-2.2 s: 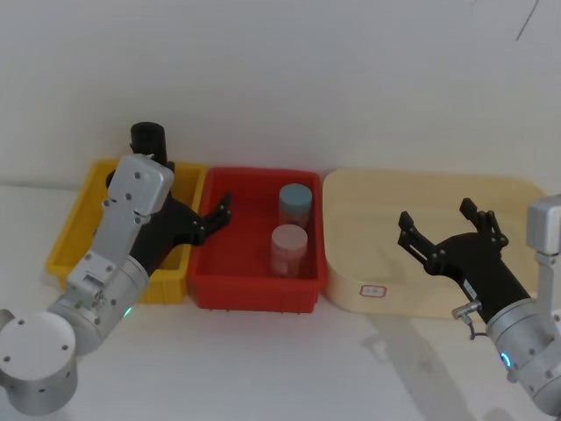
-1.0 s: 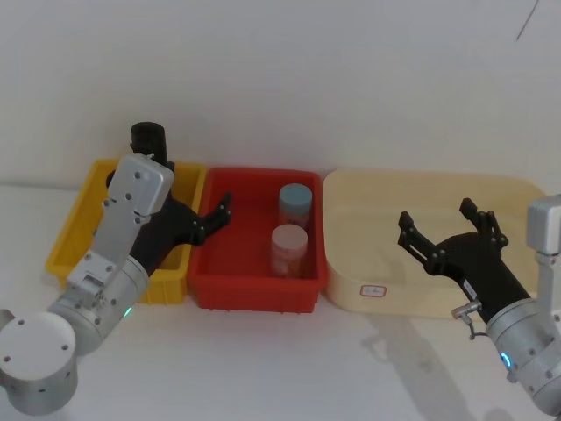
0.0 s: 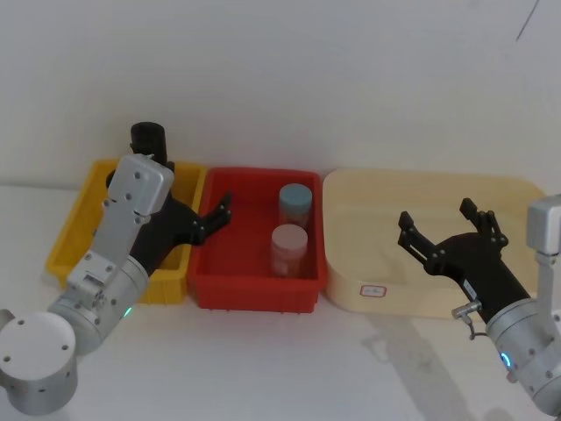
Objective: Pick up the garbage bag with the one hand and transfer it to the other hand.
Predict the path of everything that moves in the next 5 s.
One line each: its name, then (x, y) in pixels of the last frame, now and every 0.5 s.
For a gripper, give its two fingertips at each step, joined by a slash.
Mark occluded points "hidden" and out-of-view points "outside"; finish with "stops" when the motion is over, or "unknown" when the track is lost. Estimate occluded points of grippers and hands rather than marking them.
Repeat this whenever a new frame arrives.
robot's left gripper: (178, 162)/(232, 193) (178, 162)/(232, 193) (178, 162)/(232, 193) (167, 150)/(221, 180) (125, 124)/(177, 153) (96, 131)/(148, 155) (75, 157)/(126, 177) (82, 167)/(131, 185) (101, 175)/(147, 193) (119, 185)/(163, 203) (130, 189)/(172, 206)

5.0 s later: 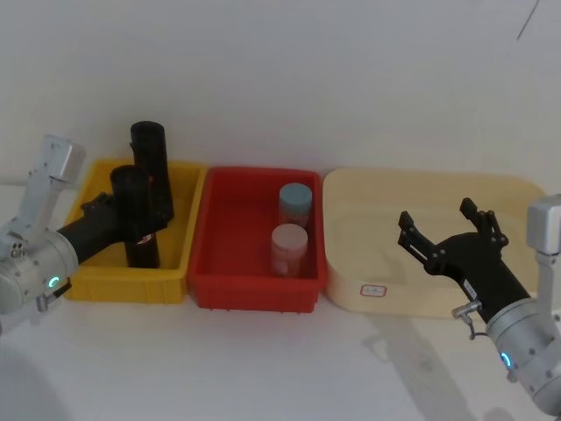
robot's left gripper: (130, 189)/(172, 206) (142, 193)/(166, 203) stops
robot's right gripper: (404, 213)/(463, 199) (404, 213)/(463, 199) (404, 213)/(462, 199) (382, 211)/(438, 193) (347, 202)/(399, 182) (320, 207)/(370, 187) (289, 218)/(337, 195) (279, 231)/(324, 206) (272, 238)/(315, 211) (268, 243)/(309, 217) (261, 247)/(302, 221)

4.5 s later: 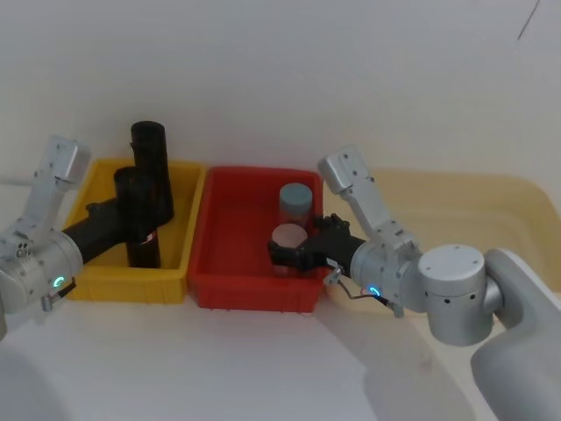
black garbage bag roll: (138, 218) (138, 218) (138, 218) (138, 218) (138, 218) (138, 218) (138, 218) (138, 218) (138, 218) (138, 218) (143, 204)
pink-lidded toothpick jar: (288, 251) (287, 251) (286, 251) (285, 251) (293, 235) (333, 189) (403, 158) (419, 200) (434, 242) (434, 251) (432, 253)
robot's left gripper: (146, 195)/(165, 203) (146, 195)/(165, 203) (146, 195)/(165, 203) (146, 195)/(165, 203) (146, 195)/(165, 203) (146, 195)/(165, 203) (146, 195)/(165, 203) (146, 195)/(165, 203) (146, 195)/(165, 203) (146, 195)/(165, 203) (145, 183)/(165, 192)
robot's right gripper: (268, 243)/(309, 217) (261, 247)/(302, 221) (260, 246)/(296, 223) (263, 243)/(290, 225) (270, 228)/(298, 210) (310, 169)/(343, 152) (400, 135)/(438, 120) (438, 171)/(474, 158) (427, 204)/(460, 194) (414, 216)/(462, 202) (412, 219)/(460, 206)

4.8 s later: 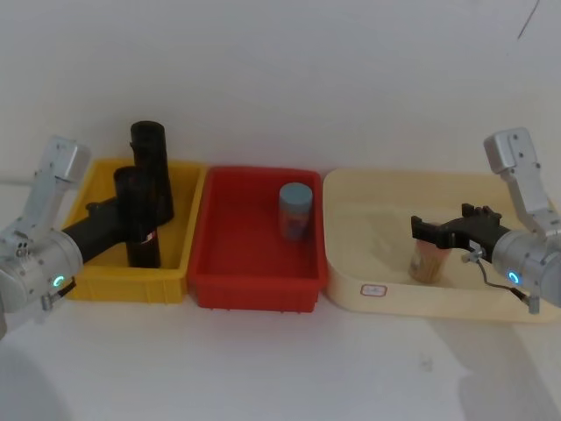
black garbage bag roll: (138, 218) (152, 184) (166, 150) (210, 119) (274, 90) (319, 75) (336, 75) stops
robot's left gripper: (146, 194)/(165, 202) (150, 154)/(169, 163) (173, 120)/(190, 131) (226, 92)/(241, 105) (297, 61)/(310, 75) (340, 50)/(352, 64) (356, 50)/(368, 65) (361, 50)/(373, 66) stops
robot's right gripper: (413, 218)/(460, 205) (412, 220)/(460, 207) (412, 219)/(459, 206) (413, 192)/(464, 176) (391, 165)/(444, 141) (358, 167)/(409, 142) (344, 153)/(394, 129) (324, 131)/(373, 107) (310, 115)/(359, 90) (301, 105)/(350, 81) (300, 104)/(348, 81)

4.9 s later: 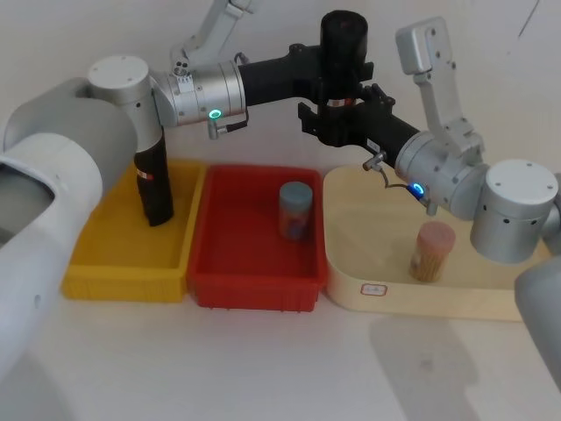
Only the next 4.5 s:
black garbage bag roll: (339, 77) (340, 77) (340, 77) (341, 76) (343, 76) (365, 85) (416, 109) (446, 145) (422, 209) (408, 237)
pink-lidded toothpick jar: (432, 253) (432, 253) (432, 253) (432, 253) (432, 253) (432, 253) (432, 253) (432, 253) (441, 267) (447, 272)
robot's left gripper: (363, 51)/(375, 66) (363, 51)/(375, 66) (363, 51)/(375, 66) (363, 51)/(375, 66) (360, 46)/(380, 72) (356, 42)/(383, 77) stops
robot's right gripper: (300, 104)/(348, 81) (302, 101)/(349, 81) (311, 96)/(341, 83) (313, 95)/(340, 83) (313, 95)/(340, 83) (337, 94)/(364, 84) (397, 110)/(425, 104) (422, 158)/(450, 155) (412, 177)/(458, 173) (411, 182)/(458, 178)

